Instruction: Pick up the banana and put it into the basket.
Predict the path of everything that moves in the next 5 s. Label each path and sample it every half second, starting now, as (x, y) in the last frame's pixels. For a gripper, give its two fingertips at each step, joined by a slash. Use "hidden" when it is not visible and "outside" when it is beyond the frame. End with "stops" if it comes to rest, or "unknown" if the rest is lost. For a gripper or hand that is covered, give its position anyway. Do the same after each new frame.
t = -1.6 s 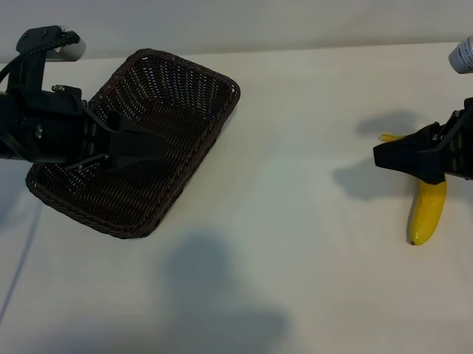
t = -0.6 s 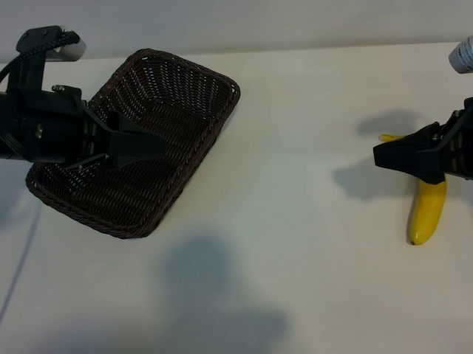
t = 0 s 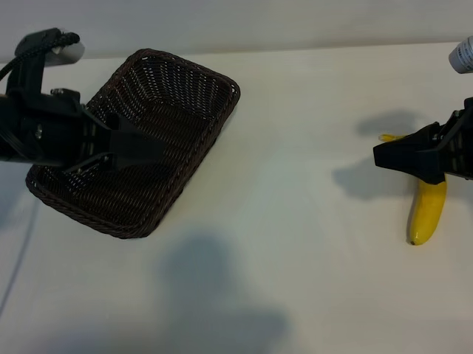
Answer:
dark brown wicker basket: (135, 143) (135, 143) (135, 143) (135, 143) (135, 143) (135, 143) (135, 143) (135, 143) (139, 142) (150, 139) (165, 136)
robot's left gripper: (131, 145)/(161, 149) (79, 200)/(117, 190) (38, 212)/(80, 194) (40, 214)/(77, 184) (47, 220)/(82, 190) (48, 228)/(81, 196) (51, 230)/(82, 197) (65, 229)/(93, 198) (77, 222)/(95, 201) (85, 206)/(92, 198) (93, 198)/(100, 190)

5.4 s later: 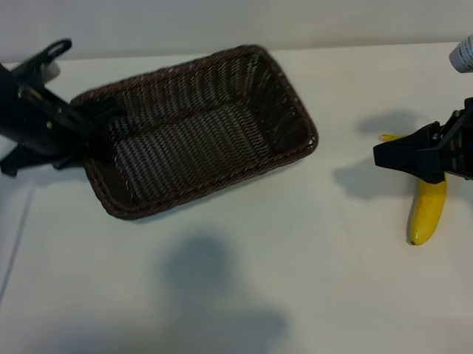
dark brown wicker basket: (196, 131) (224, 142) (231, 163) (250, 174) (251, 170) stops
robot's left gripper: (99, 159)/(108, 154) (125, 143)/(133, 141) (139, 163)/(147, 161) (160, 171)/(168, 170) (160, 168)/(169, 166) (152, 166)/(180, 161) (110, 142)/(143, 141) (16, 94)/(56, 100) outside outside outside

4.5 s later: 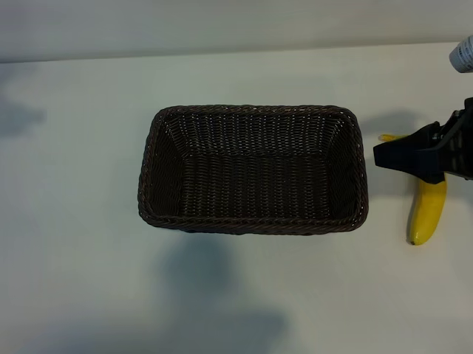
robot's right gripper: (380, 156)/(406, 148) (380, 156)/(406, 148) (380, 156)/(406, 148) (380, 155)/(406, 147) (386, 142)/(414, 139) (390, 116)/(420, 115) (408, 130)/(442, 134) (430, 145)/(471, 142) (419, 165)/(456, 160) (410, 176)/(445, 172) (412, 174)/(446, 170)

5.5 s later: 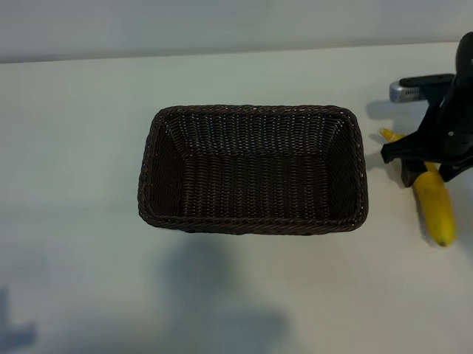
yellow banana: (427, 184) (436, 185) (444, 186) (441, 117) (383, 125) (327, 134) (281, 136) (268, 151) (265, 169) (268, 182) (268, 184)
robot's right gripper: (409, 183)/(442, 178) (417, 185)/(444, 181) (434, 174)/(460, 169) (430, 103)/(457, 96) (368, 121)/(384, 100) (311, 133)/(322, 108) (271, 134)/(284, 111) (252, 148)/(264, 127) (254, 158)/(265, 137) (261, 163)/(275, 133) (296, 105)/(316, 79)

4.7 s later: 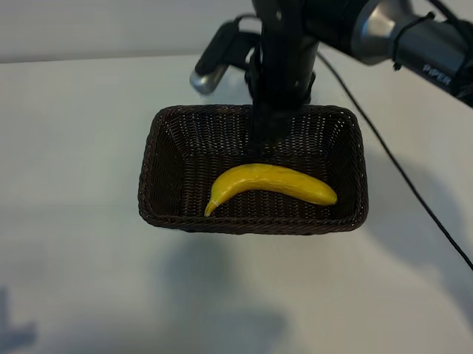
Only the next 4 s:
robot's right gripper: (269, 142)/(283, 113) (346, 77)/(373, 59) (452, 49)/outside outside outside outside outside outside outside

